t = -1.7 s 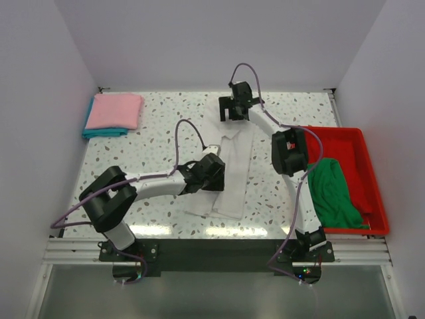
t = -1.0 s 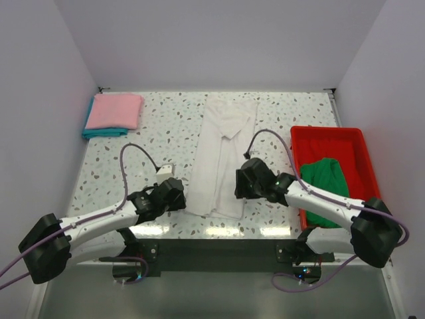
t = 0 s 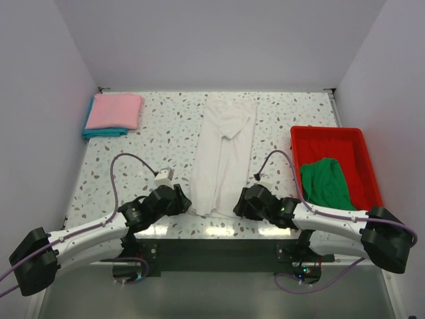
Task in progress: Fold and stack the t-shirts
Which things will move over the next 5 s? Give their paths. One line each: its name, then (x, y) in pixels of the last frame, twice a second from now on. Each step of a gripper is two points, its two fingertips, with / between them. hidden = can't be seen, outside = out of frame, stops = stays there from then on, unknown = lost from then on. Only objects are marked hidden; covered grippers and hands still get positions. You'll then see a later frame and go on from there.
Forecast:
white t-shirt: (223, 157) (223, 157) (223, 157) (223, 157) (225, 162) (226, 169) (226, 153) (226, 148) stops
robot's left gripper: (182, 203)/(190, 202) (181, 201)/(192, 200) (180, 205)/(191, 203) (183, 206)/(192, 206) (191, 210)/(191, 210) (195, 220)/(195, 220) (200, 177)/(200, 177) (200, 157)/(200, 157) (199, 149)/(201, 148) (197, 139)/(200, 139) (210, 165)/(210, 165)
robot's right gripper: (234, 210)/(245, 212) (233, 210)/(241, 212) (233, 210)/(241, 212) (232, 213)/(240, 215) (237, 217)/(237, 217) (251, 225)/(251, 225) (251, 186)/(251, 186) (248, 161)/(248, 161) (246, 155)/(248, 156) (244, 148)/(250, 149) (238, 170)/(240, 170)

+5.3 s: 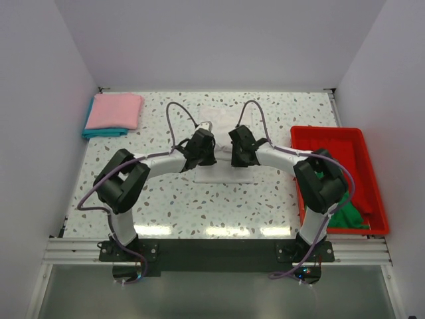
robot's left gripper: (214, 159)/(214, 159) (210, 148)/(214, 148) (207, 142)/(213, 142) (210, 154)/(212, 154) (201, 149)/(209, 148) (198, 147)/(205, 146) (195, 147)/(201, 146) (189, 152)/(198, 150) (198, 144)/(204, 144) (210, 144)/(214, 144) (207, 144)/(211, 144)
robot's right gripper: (235, 164)/(236, 164) (237, 157)/(239, 157) (242, 147)/(243, 147) (243, 146)/(245, 146) (244, 141)/(252, 144) (242, 142)/(250, 144) (245, 152)/(250, 153) (250, 154)/(253, 155) (239, 144)/(243, 144) (222, 146)/(224, 146) (223, 145)/(226, 145)

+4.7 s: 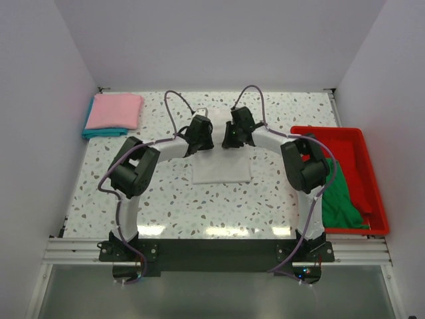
white t-shirt: (221, 147) (220, 152) (217, 162) (215, 165) (215, 165) (215, 165) (215, 165) (215, 165) (215, 167) (218, 178) (219, 181)
robot's left gripper: (208, 144)/(212, 143) (205, 149)/(209, 149) (198, 163)/(202, 162) (187, 156)/(196, 155) (169, 183)/(183, 180) (171, 196)/(183, 193) (175, 199)/(185, 195) (179, 203)/(188, 200) (185, 204)/(190, 202) (185, 210)/(185, 210) (183, 214)/(183, 214)
robot's right gripper: (224, 145)/(226, 145) (223, 151)/(226, 152) (220, 166)/(224, 167) (230, 158)/(236, 158) (241, 196)/(250, 197) (241, 200)/(250, 202) (238, 205)/(246, 207) (237, 204)/(245, 206) (241, 206)/(242, 206) (240, 211)/(240, 211) (243, 219)/(243, 219)

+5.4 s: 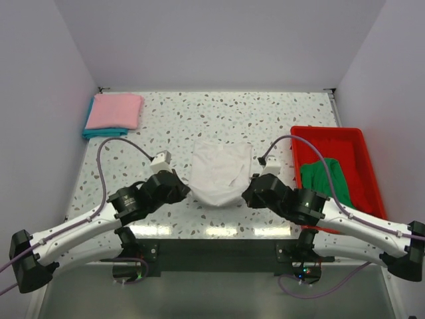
white t-shirt: (220, 173) (219, 162) (220, 151) (219, 151) (218, 154) (218, 166) (219, 169) (222, 168) (199, 153) (163, 126) (142, 101)
robot's left gripper: (188, 188)/(188, 188) (193, 145)/(193, 145) (192, 122)/(203, 117) (197, 120)/(198, 120) (199, 155)/(199, 155) (189, 174)/(196, 172) (179, 173)/(194, 168) (201, 167)/(204, 166) (178, 146)/(178, 146) (145, 120)/(145, 120) (136, 92)/(136, 92)
robot's right gripper: (244, 194)/(244, 194) (249, 153)/(249, 153) (245, 130)/(255, 135) (233, 132)/(241, 134) (232, 154)/(237, 155) (232, 166)/(238, 166) (230, 165)/(238, 166) (233, 165)/(240, 165) (230, 143)/(246, 144) (231, 162)/(246, 163) (226, 171)/(240, 171)

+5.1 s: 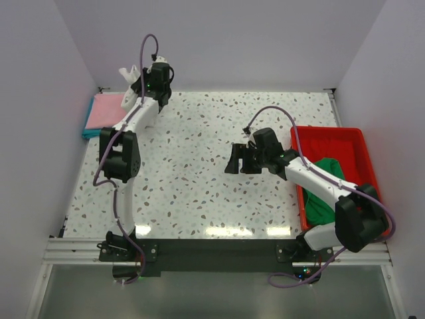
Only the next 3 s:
white t-shirt: (139, 97) (137, 92) (133, 91) (128, 97) (122, 106) stops
robot's left gripper: (134, 86)/(134, 86) (137, 80)/(137, 80) (129, 77)/(129, 77) (115, 79)/(115, 79) (87, 87)/(109, 88) (114, 85)/(136, 77) (185, 142)/(208, 143)
robot's right gripper: (226, 171)/(240, 171) (225, 171)/(239, 171) (224, 166)/(238, 166) (223, 169)/(237, 169) (223, 172)/(237, 172) (226, 167)/(241, 166) (242, 160)/(260, 158)

